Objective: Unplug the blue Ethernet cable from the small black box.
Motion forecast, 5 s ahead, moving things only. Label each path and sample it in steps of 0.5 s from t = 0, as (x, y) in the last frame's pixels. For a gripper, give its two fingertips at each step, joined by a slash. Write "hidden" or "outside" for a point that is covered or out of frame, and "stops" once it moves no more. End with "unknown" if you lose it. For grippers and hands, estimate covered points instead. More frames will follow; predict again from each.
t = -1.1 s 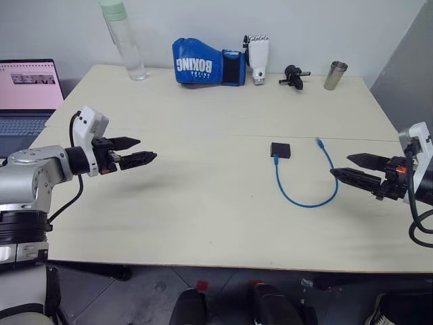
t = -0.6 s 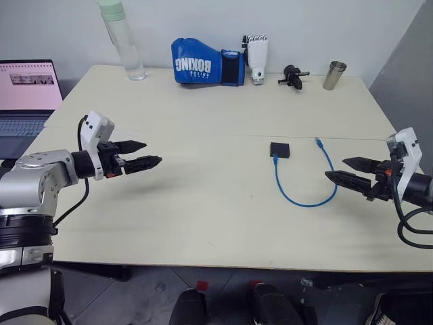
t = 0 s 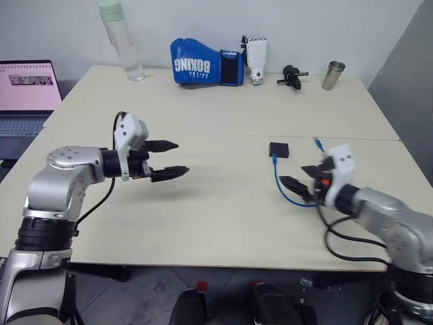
small black box: (280, 150) (280, 150) (280, 150) (286, 142) (265, 130) (238, 133) (232, 130) (231, 129) (233, 129) stops
blue Ethernet cable: (306, 177) (306, 177) (306, 177) (318, 176) (310, 160) (296, 150) (294, 147) stops
left gripper: (179, 146)/(189, 169) (202, 155)/(214, 180) (199, 155)/(212, 180) (197, 138)/(212, 160) (213, 126)/(225, 144) (228, 119)/(237, 136) (234, 122)/(241, 136) (233, 125)/(238, 130) (235, 125)/(240, 130) (239, 123)/(244, 129) (238, 123)/(243, 129)
right gripper: (301, 167)/(279, 178) (284, 156)/(266, 161) (277, 160)/(272, 161) (293, 152)/(289, 154) (277, 138)/(276, 143) (256, 135)/(256, 142) (250, 132)/(251, 139) (252, 129)/(252, 141) (263, 124)/(260, 152) (252, 122)/(249, 142) (248, 127)/(246, 142)

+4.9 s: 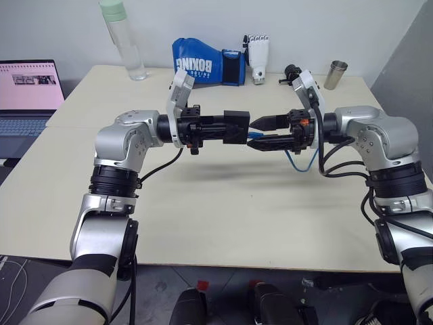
small black box: (236, 127) (233, 127) (235, 129) (226, 133) (220, 134) (222, 148) (216, 146) (196, 117) (185, 146) (186, 149) (186, 150)
blue Ethernet cable: (292, 146) (288, 148) (291, 150) (301, 154) (309, 171) (304, 173) stops
left gripper: (239, 123)/(244, 129) (235, 123)/(240, 129) (238, 125)/(243, 131) (229, 129)/(234, 136) (223, 130)/(227, 136) (225, 144)/(229, 150) (219, 142)/(224, 148) (197, 112)/(201, 118) (184, 141)/(189, 144) (174, 140)/(190, 141) (164, 138)/(182, 150)
right gripper: (249, 125)/(246, 144) (246, 132)/(244, 136) (248, 135)/(247, 139) (271, 142)/(269, 146) (277, 168)/(276, 171) (279, 179)/(275, 190) (287, 155)/(279, 179) (270, 138)/(258, 166) (274, 146)/(258, 170) (278, 151)/(262, 174) (284, 158)/(270, 181)

